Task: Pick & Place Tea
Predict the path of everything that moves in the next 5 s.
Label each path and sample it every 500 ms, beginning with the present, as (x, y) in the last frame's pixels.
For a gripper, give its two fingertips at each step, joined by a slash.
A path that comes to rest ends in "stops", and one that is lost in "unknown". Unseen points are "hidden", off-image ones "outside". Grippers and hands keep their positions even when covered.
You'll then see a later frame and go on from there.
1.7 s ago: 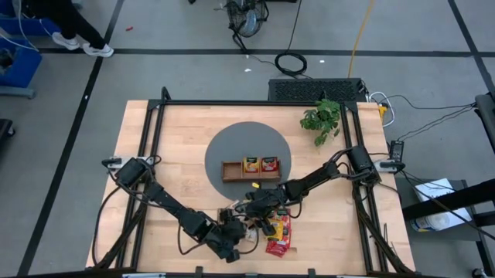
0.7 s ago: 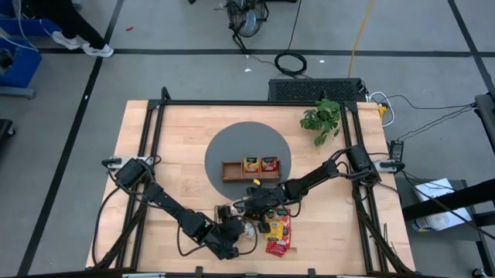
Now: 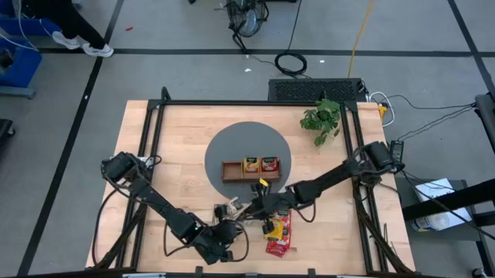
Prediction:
green tea packet: (233, 214) (249, 209) (264, 205) (268, 203) (268, 202) (268, 201) (268, 201) (267, 200) (266, 199) (263, 200) (261, 200)
robot's left gripper: (243, 231)/(243, 232) (241, 236)/(241, 237) (245, 210)/(245, 212) (258, 198)/(262, 213) (260, 201)/(263, 216) (262, 196)/(265, 207) (264, 201)/(264, 201) (262, 201)/(262, 202) (262, 200)/(262, 200) stops
robot's right gripper: (243, 210)/(243, 210) (254, 206)/(254, 206) (272, 200)/(272, 200) (273, 201)/(273, 201) (272, 199)/(272, 199) (272, 199)/(272, 199) (272, 199)/(272, 199) (272, 202)/(271, 194) (270, 197)/(270, 189) (269, 199)/(268, 192) (264, 197)/(263, 190)

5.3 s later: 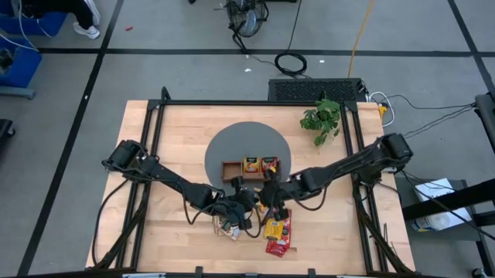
robot's left gripper: (260, 199)/(260, 199) (260, 198)/(260, 198) (258, 198)/(258, 201) (234, 208)/(236, 216) (225, 215)/(226, 223) (225, 215)/(226, 223) (225, 214)/(226, 222) (225, 214)/(226, 222) (225, 214)/(226, 222) (225, 214)/(226, 222) (237, 220)/(238, 228)
robot's right gripper: (262, 199)/(260, 192) (261, 199)/(260, 195) (260, 200)/(260, 200) (250, 193)/(250, 193) (236, 162)/(236, 162) (233, 160)/(233, 160) (232, 163)/(232, 163) (231, 166)/(231, 166) (231, 163)/(231, 158) (231, 154)/(231, 148) (271, 181)/(270, 180)

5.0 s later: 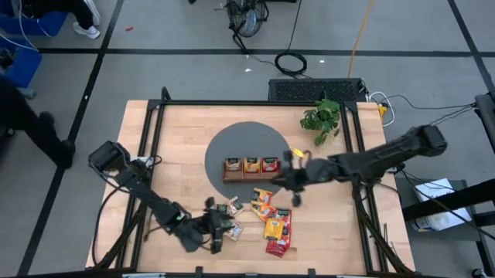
yellow tea packet: (274, 229) (274, 229) (274, 229) (270, 225) (266, 222) (268, 222) (267, 222) (263, 223) (256, 224) (253, 223) (252, 222)
orange-yellow tea packet: (263, 210) (263, 210) (263, 210) (263, 210) (263, 209) (263, 209) (263, 209) (261, 209) (257, 205) stops
robot's left gripper: (237, 220)/(238, 228) (264, 228)/(264, 230) (269, 238)/(269, 240) (262, 243)/(261, 245) (263, 242)/(262, 244) (260, 240)/(259, 242) (259, 238)/(259, 240) (259, 237)/(259, 239) (260, 237)/(259, 239) (259, 237)/(259, 239) (264, 240)/(264, 242)
robot's right gripper: (271, 181)/(270, 180) (295, 209)/(295, 209) (288, 225)/(288, 225) (275, 232)/(275, 232) (265, 227)/(265, 227) (274, 220)/(274, 220) (273, 216)/(273, 216) (266, 218)/(266, 218) (260, 222)/(260, 222) (254, 221)/(254, 221) (269, 227)/(269, 227)

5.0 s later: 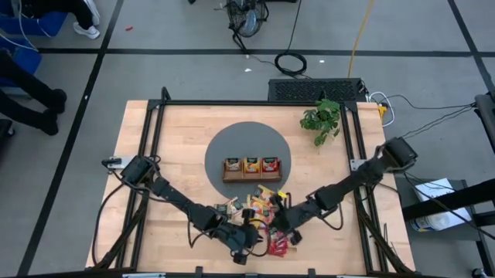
red tea packet: (275, 231) (275, 230) (275, 230) (275, 230) (275, 231) (276, 231) (279, 231) (282, 232) (284, 231) (287, 230) (289, 229)
robot's left gripper: (264, 240)/(264, 242) (267, 231)/(267, 233) (267, 240)/(267, 242) (268, 239)/(267, 240) (267, 241)/(266, 242) (265, 247)/(264, 249) (270, 243)/(269, 245) (272, 238)/(271, 240) (272, 237)/(272, 239) (275, 243)/(274, 245) (279, 228)/(279, 230)
robot's right gripper: (269, 227)/(269, 227) (279, 220)/(279, 220) (286, 231)/(284, 227) (290, 234)/(290, 230) (287, 238)/(287, 234) (287, 235)/(287, 231) (288, 233)/(288, 229) (288, 231)/(288, 227) (287, 231)/(287, 227) (292, 228)/(293, 224) (296, 230)/(295, 225)

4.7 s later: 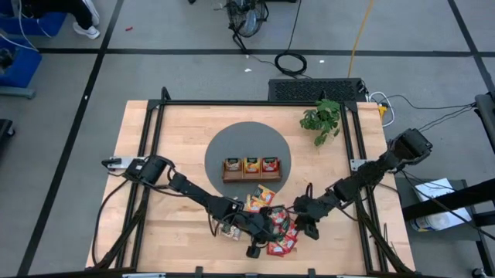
red tea packet: (288, 230) (289, 229) (290, 228) (290, 228) (290, 228) (290, 227) (288, 225) (286, 224) (286, 223) stops
robot's left gripper: (278, 239)/(277, 241) (280, 222)/(280, 228) (281, 216)/(281, 230) (280, 216)/(281, 230) (280, 216)/(281, 229) (278, 213)/(281, 226) (277, 208)/(280, 221) (277, 209)/(280, 222) (280, 212)/(283, 224) (284, 208)/(288, 220) (286, 214)/(288, 227)
robot's right gripper: (294, 230)/(294, 225) (296, 230)/(296, 224) (299, 229)/(298, 223) (301, 226)/(301, 220) (299, 227)/(299, 227) (301, 234)/(301, 234) (293, 232)/(293, 232) stops

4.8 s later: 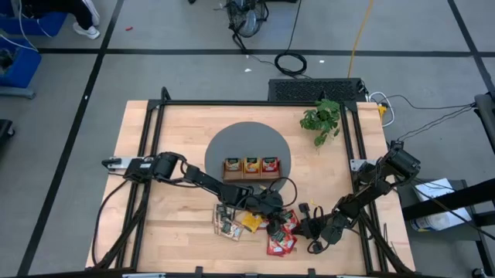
red tea packet: (288, 220) (282, 220) (275, 221) (272, 216) (271, 209) (271, 206) (270, 204) (269, 200) (269, 192) (269, 172) (269, 162)
robot's left gripper: (284, 212)/(287, 224) (287, 217)/(288, 220) (284, 212)/(284, 212) (266, 207)/(266, 207) (266, 208)/(266, 208) (268, 203)/(268, 204) (265, 200)/(265, 206) (258, 200)/(259, 212) (249, 198)/(249, 210) (243, 207)/(242, 219) (243, 208)/(242, 220)
robot's right gripper: (292, 230)/(292, 230) (291, 230)/(291, 230) (290, 232)/(290, 232) (284, 215)/(284, 215) (276, 213)/(276, 203) (272, 204)/(272, 200) (272, 199)/(272, 199) (272, 200)/(272, 200) (273, 197)/(273, 197) (271, 169)/(271, 169) (271, 159)/(271, 159)

